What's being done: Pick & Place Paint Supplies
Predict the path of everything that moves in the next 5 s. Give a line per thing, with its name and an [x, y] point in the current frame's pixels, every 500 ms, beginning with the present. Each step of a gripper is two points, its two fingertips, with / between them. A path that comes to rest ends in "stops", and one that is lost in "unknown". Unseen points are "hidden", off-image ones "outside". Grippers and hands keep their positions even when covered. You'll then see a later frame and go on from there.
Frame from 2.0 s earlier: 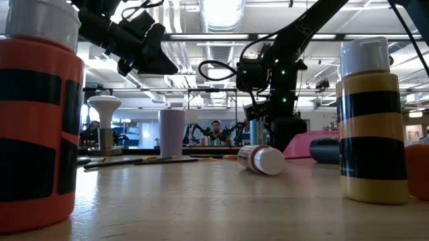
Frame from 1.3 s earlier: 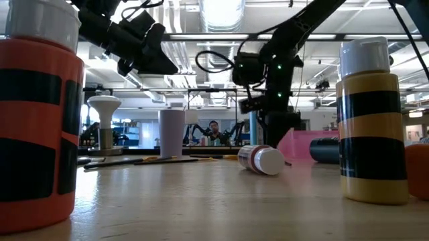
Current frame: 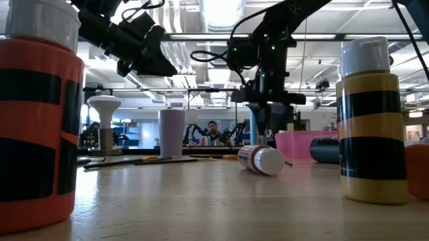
thin black paintbrush: [280, 160] [280, 160] [280, 160] [280, 160] [280, 160] [280, 160] [280, 160] [281, 160] [295, 159] [299, 159] [298, 157]
robot's left gripper: [173, 74]/[177, 72] [173, 68]/[177, 67] [176, 54]/[180, 53] [177, 52]/[181, 50] [177, 52]/[181, 50] [177, 52]/[181, 50] [177, 52]/[181, 50] [177, 52]/[181, 50] [177, 52]/[181, 50] [177, 52]/[181, 50] [180, 53]/[184, 52]
robot's right gripper: [262, 134]/[273, 133] [268, 139]/[281, 138] [268, 147]/[283, 147] [267, 156]/[279, 158] [270, 158]/[281, 159] [272, 159]/[282, 159] [272, 160]/[282, 161] [277, 161]/[281, 161] [279, 161]/[279, 161] [277, 155]/[277, 155] [274, 150]/[274, 150]

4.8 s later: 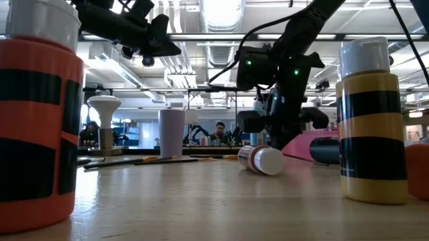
thin black paintbrush: [299, 158] [296, 154] [285, 123] [271, 79] [264, 61] [261, 55] [259, 50] [259, 50] [261, 53] [260, 58] [231, 73]
robot's left gripper: [176, 53]/[180, 52] [188, 63]/[190, 60] [210, 77]/[211, 73] [217, 62]/[217, 57] [232, 50]/[230, 44] [237, 44]/[234, 38] [239, 40]/[236, 34] [240, 36]/[238, 29] [239, 33]/[239, 33] [239, 37]/[239, 37] [234, 51]/[234, 51]
robot's right gripper: [275, 151]/[275, 151] [272, 147]/[272, 147] [264, 114]/[264, 114] [247, 59]/[247, 59] [238, 42]/[238, 42] [232, 30]/[232, 30] [231, 27]/[231, 27] [230, 27]/[230, 27] [231, 28]/[231, 28] [237, 21]/[237, 22] [286, 41]/[289, 42]

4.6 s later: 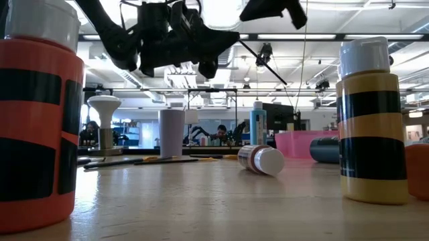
thin black paintbrush: [260, 59] [224, 77] [191, 82] [179, 75] [174, 90] [171, 111] [172, 128] stops
robot's left gripper: [239, 39]/[239, 38] [229, 56]/[229, 55] [184, 58]/[184, 58] [177, 51]/[177, 51] [169, 69]/[169, 69] [173, 88]/[173, 88] [176, 105]/[176, 105] [175, 105]/[177, 105] [177, 90]/[181, 90] [173, 38]/[176, 35] [172, 10]/[173, 3]
robot's right gripper: [243, 18]/[243, 18] [294, 47]/[297, 48] [315, 64]/[318, 61] [344, 89]/[351, 86] [350, 84]/[356, 83] [347, 82]/[350, 81] [348, 82]/[349, 81] [346, 81]/[348, 80] [344, 81]/[349, 79] [342, 80]/[349, 78] [338, 78]/[346, 77]

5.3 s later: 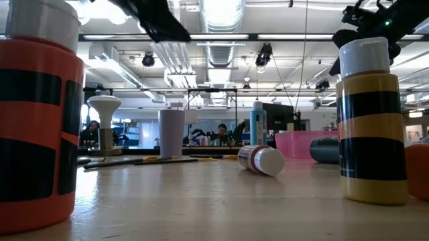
black paintbrush with wide orange bristles: [216, 157] [216, 157] [216, 157] [216, 157] [216, 157] [216, 157] [212, 157] [217, 149] [242, 105] [231, 52] [211, 51]
robot's left gripper: [191, 44]/[190, 41] [225, 93]/[222, 94] [237, 126]/[233, 130] [237, 140]/[233, 144] [239, 151]/[235, 154] [236, 156]/[233, 159] [234, 157]/[234, 158] [239, 151]/[239, 151] [271, 89]/[271, 89] [250, 21]/[250, 21] [205, 12]/[206, 12]

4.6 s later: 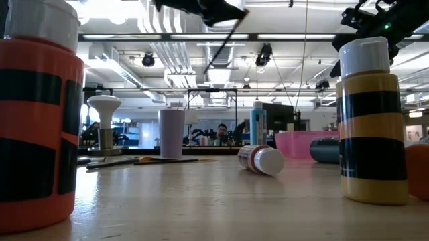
black paintbrush with wide orange bristles: [227, 42] [207, 53] [187, 65] [176, 80] [177, 98] [177, 117] [177, 123] [176, 127] stops
robot's left gripper: [241, 16]/[241, 16] [198, 16]/[198, 16] [186, 42]/[186, 42] [179, 51]/[179, 51] [186, 75]/[186, 75] [189, 92]/[189, 92] [188, 97]/[189, 96] [185, 79]/[188, 78] [187, 23]/[187, 18] [189, 26]/[189, 21] [190, 35]/[189, 31]
robot's right gripper: [331, 76]/[337, 74] [329, 74]/[336, 73] [330, 73]/[335, 72] [330, 70]/[333, 70] [328, 67]/[332, 66] [327, 67]/[333, 66] [328, 67]/[332, 66] [328, 67]/[332, 66] [299, 71]/[305, 72] [269, 79]/[277, 83] [256, 94]/[267, 96]

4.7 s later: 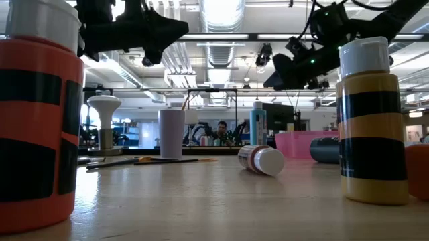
light blue paint bottle: [258, 129] [258, 129] [258, 129] [259, 129] [259, 129] [259, 129] [259, 129] [259, 129] [271, 107] [310, 94] [337, 111]
robot's right gripper: [263, 86]/[272, 89] [257, 99]/[269, 101] [253, 102]/[266, 104] [248, 110]/[259, 112] [249, 107]/[260, 108] [249, 107]/[260, 109] [251, 107]/[258, 108] [252, 107]/[257, 108] [260, 83]/[264, 84] [303, 72]/[310, 72] [332, 91]/[339, 91]

